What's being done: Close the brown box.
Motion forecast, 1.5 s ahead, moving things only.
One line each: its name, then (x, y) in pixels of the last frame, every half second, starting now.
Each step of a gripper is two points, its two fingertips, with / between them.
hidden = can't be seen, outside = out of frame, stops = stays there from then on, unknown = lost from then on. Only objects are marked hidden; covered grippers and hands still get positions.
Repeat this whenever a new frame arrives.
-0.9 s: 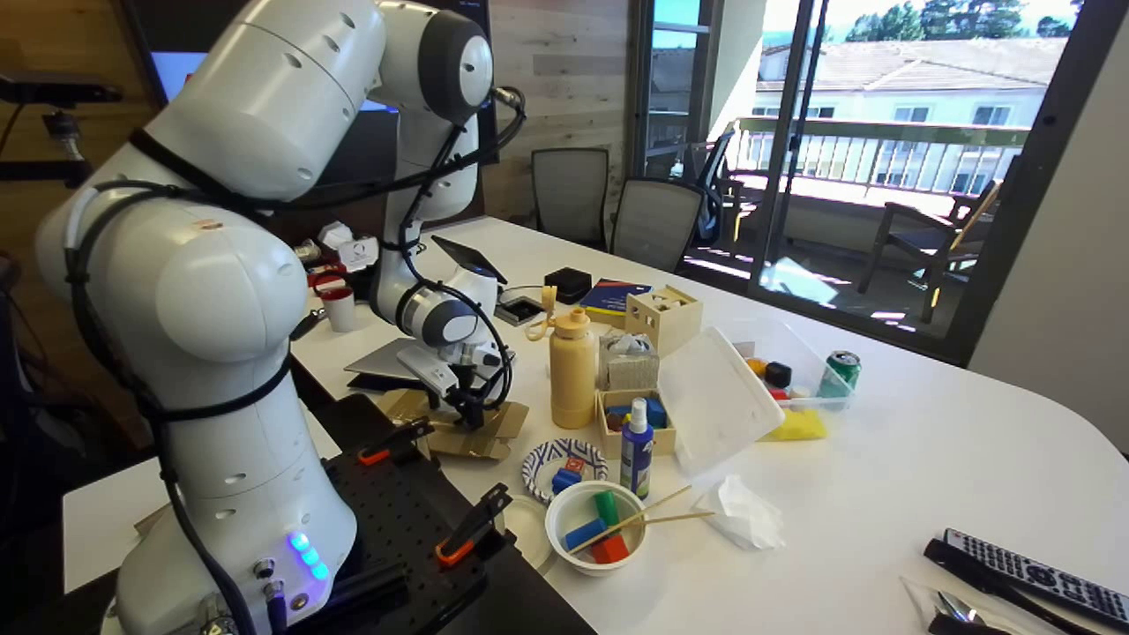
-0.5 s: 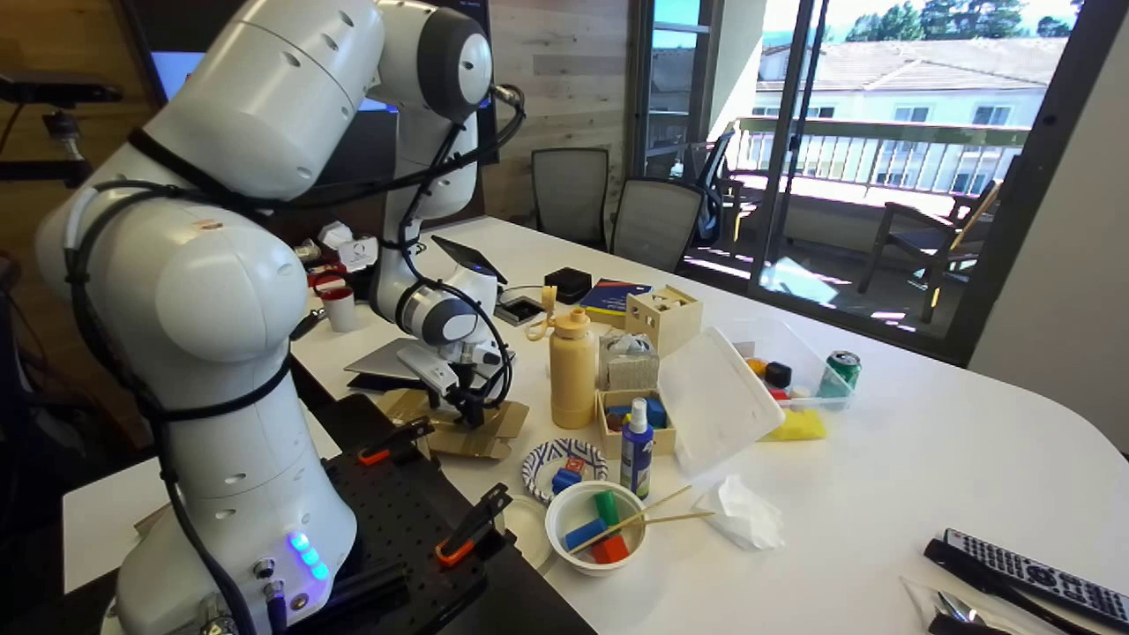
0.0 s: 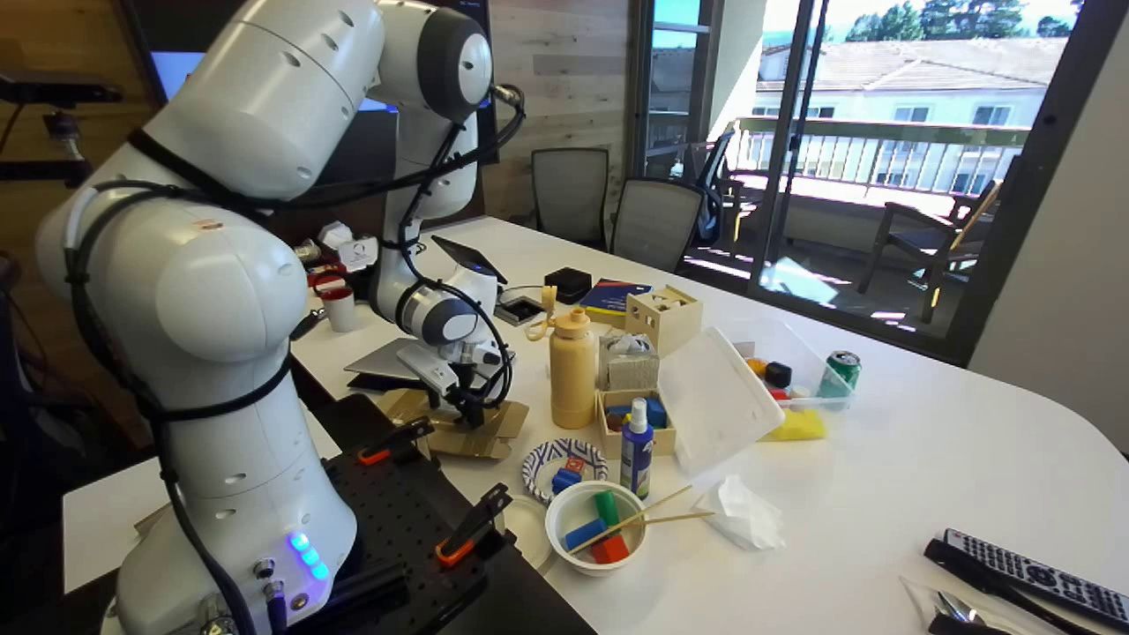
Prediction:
robot gripper: (434, 409)/(473, 425) (429, 360)/(471, 372) (421, 298)/(470, 309) (413, 230)/(470, 240)

